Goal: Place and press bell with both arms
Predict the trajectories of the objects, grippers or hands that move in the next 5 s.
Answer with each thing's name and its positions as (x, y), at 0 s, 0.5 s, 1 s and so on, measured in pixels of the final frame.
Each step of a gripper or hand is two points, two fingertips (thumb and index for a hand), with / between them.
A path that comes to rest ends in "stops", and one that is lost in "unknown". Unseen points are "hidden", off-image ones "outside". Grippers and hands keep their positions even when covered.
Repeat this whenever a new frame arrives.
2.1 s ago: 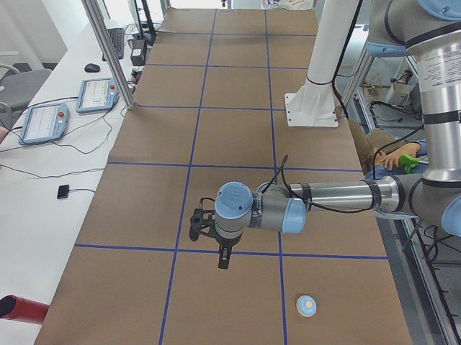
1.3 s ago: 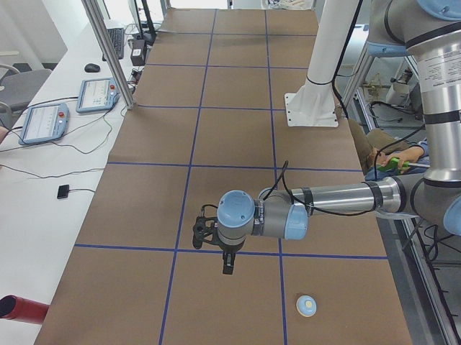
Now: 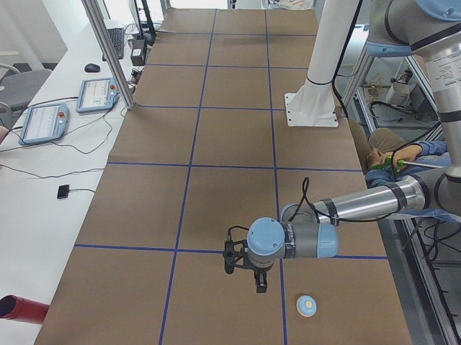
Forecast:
robot's left gripper: (259, 284)/(257, 256) (294, 305)/(287, 277) (311, 321)/(300, 293) (313, 323)/(300, 296) (316, 321)/(301, 295) (315, 317)/(300, 292) (317, 319)/(301, 294) (313, 317)/(298, 293) stops
robot's right gripper: (231, 13)/(229, 9) (231, 19)/(229, 15) (232, 22)/(229, 18) stops

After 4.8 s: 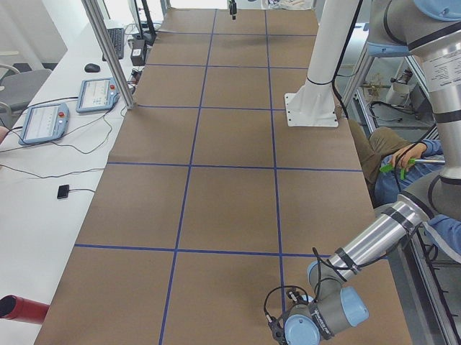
small blue and white bell: (306, 305) (305, 304) (303, 302) (295, 292) (276, 263) (253, 223) (229, 183) (220, 149) (226, 121) (227, 108) (228, 101)
human hand on the right: (398, 154)/(392, 164) (397, 154)/(392, 165) (396, 155)/(391, 165) (397, 156)/(392, 166) (398, 154)/(392, 164) (399, 151)/(393, 160) (400, 148)/(394, 155) (405, 148)/(400, 155) (414, 150)/(410, 159) (419, 152)/(416, 160) (422, 152)/(420, 161)
robot's left gripper: (311, 316)/(298, 294) (311, 315)/(298, 295) (308, 311)/(298, 295) (300, 305)/(290, 289) (282, 282)/(273, 267) (250, 243)/(243, 228) (222, 192)/(217, 179) (215, 152)/(212, 141) (224, 126)/(222, 116) (226, 111)/(225, 102) (226, 106)/(225, 98)

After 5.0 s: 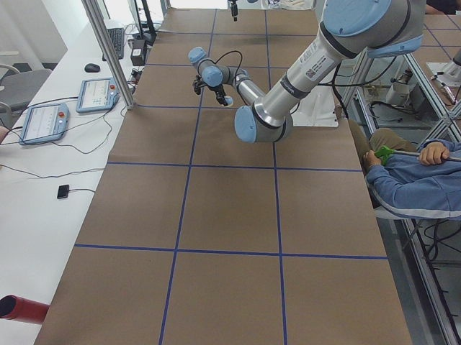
robot's left gripper: (226, 106)/(225, 98) (226, 106)/(225, 99) (228, 107)/(227, 100) (228, 108)/(227, 99) (226, 104)/(224, 94) (220, 115)/(219, 101) (219, 145)/(220, 129) (217, 162)/(220, 144) (217, 166)/(219, 148) stops
robot's right gripper: (234, 25)/(232, 21) (234, 25)/(232, 21) (234, 25)/(232, 21) (234, 25)/(232, 21) (233, 25)/(231, 21) (224, 27)/(223, 23) (217, 46)/(218, 41) (230, 83)/(232, 79) (231, 99)/(231, 99) (231, 102)/(231, 102) (231, 104)/(231, 104)

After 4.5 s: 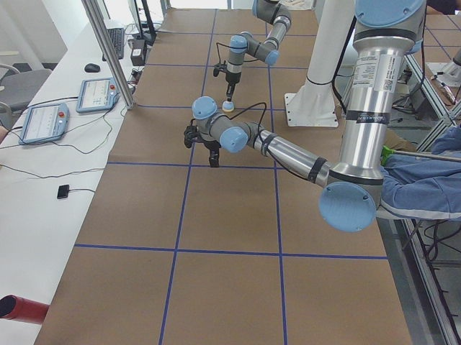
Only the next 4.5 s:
robot's left gripper: (217, 166)/(219, 149) (217, 166)/(219, 148) (217, 166)/(219, 148) (215, 169)/(219, 151) (214, 184)/(220, 165) (222, 208)/(229, 187) (230, 231)/(237, 208) (232, 237)/(235, 212) (235, 240)/(236, 214) (234, 240)/(235, 215)
robot's right gripper: (232, 102)/(232, 102) (231, 104)/(231, 104) (229, 96)/(229, 96) (226, 74)/(226, 74) (222, 40)/(222, 40) (226, 20)/(225, 17) (231, 14)/(229, 9) stops

